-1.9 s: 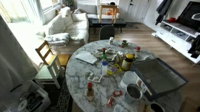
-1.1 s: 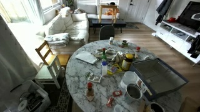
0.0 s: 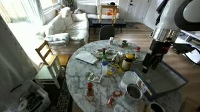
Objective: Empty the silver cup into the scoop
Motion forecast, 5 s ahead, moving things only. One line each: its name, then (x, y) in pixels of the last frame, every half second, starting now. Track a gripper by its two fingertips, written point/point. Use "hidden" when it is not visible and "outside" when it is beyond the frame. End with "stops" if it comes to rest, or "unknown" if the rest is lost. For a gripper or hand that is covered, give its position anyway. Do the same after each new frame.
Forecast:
silver cup with blue label: (133, 94) (133, 94) (133, 94) (133, 94) (133, 94) (133, 93) (132, 91) (128, 92) (118, 95) (112, 98) (103, 100)
gripper: (152, 69)/(144, 72) (147, 74)/(136, 75) (133, 82)/(119, 79) (136, 88)/(121, 83) (136, 89)/(123, 84) (132, 87)/(126, 85) (127, 86)/(126, 85) (125, 85)/(124, 85) (118, 86)/(117, 86) (112, 90)/(111, 90) (106, 90)/(105, 89)

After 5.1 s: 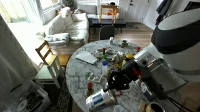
silver cup with blue label: (102, 100) (103, 107) (104, 110) (105, 111) (107, 111) (109, 110) (111, 110) (111, 109) (112, 108) (113, 108) (113, 107)
gripper: (105, 91)/(104, 90) (106, 101)/(105, 101) (106, 101)/(106, 101) (108, 102)/(108, 102) (112, 106)/(111, 105) (113, 105)/(113, 105) (116, 105)/(116, 105) (117, 104)/(117, 104) (119, 104)/(119, 104) (120, 103)/(120, 103) (119, 101)/(120, 101)

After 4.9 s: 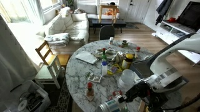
silver cup with blue label: (113, 107) (113, 106) (113, 106) (113, 105) (113, 103) (116, 105) (122, 108) (128, 106) (142, 104) (151, 102) (142, 99)
gripper: (119, 102)/(120, 101) (120, 101)/(120, 100) (120, 100)/(120, 100) (121, 99)/(121, 99) (119, 95)/(119, 95) (119, 99)/(118, 98) (126, 102)/(126, 102) (125, 98)/(125, 98) (137, 97)/(137, 97) (145, 95)/(144, 95) (137, 93)/(136, 93)

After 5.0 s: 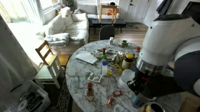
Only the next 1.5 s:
silver cup with blue label: (142, 99) (139, 101) (135, 102) (132, 103)
gripper: (137, 93)/(136, 93) (132, 94)/(131, 94) (129, 96)/(128, 97) (134, 93)/(124, 93)

